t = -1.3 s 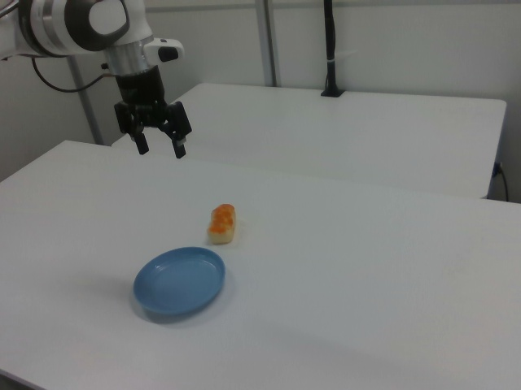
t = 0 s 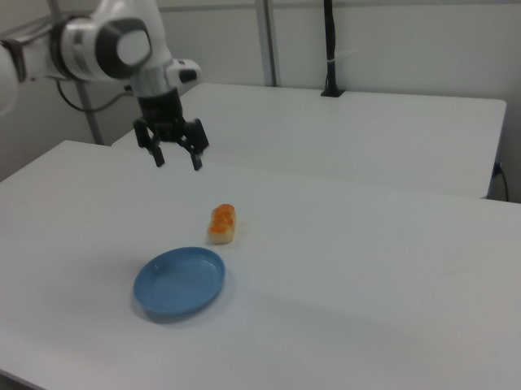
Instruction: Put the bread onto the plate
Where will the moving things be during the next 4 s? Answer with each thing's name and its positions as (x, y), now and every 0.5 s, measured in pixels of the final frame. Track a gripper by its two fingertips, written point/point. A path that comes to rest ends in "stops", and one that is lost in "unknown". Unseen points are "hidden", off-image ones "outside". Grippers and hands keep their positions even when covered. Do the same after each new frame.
bread roll: (222, 223) (223, 223) (223, 223) (213, 213) (201, 215) (193, 239) (185, 263) (180, 278) (180, 278)
gripper: (197, 169)/(162, 166) (232, 223)/(201, 220) (233, 230)/(213, 227) (224, 209)/(218, 208) (194, 232)/(188, 231) (179, 268)/(173, 267) (192, 278)/(168, 276) (201, 244)/(166, 241) (182, 177)/(149, 174)

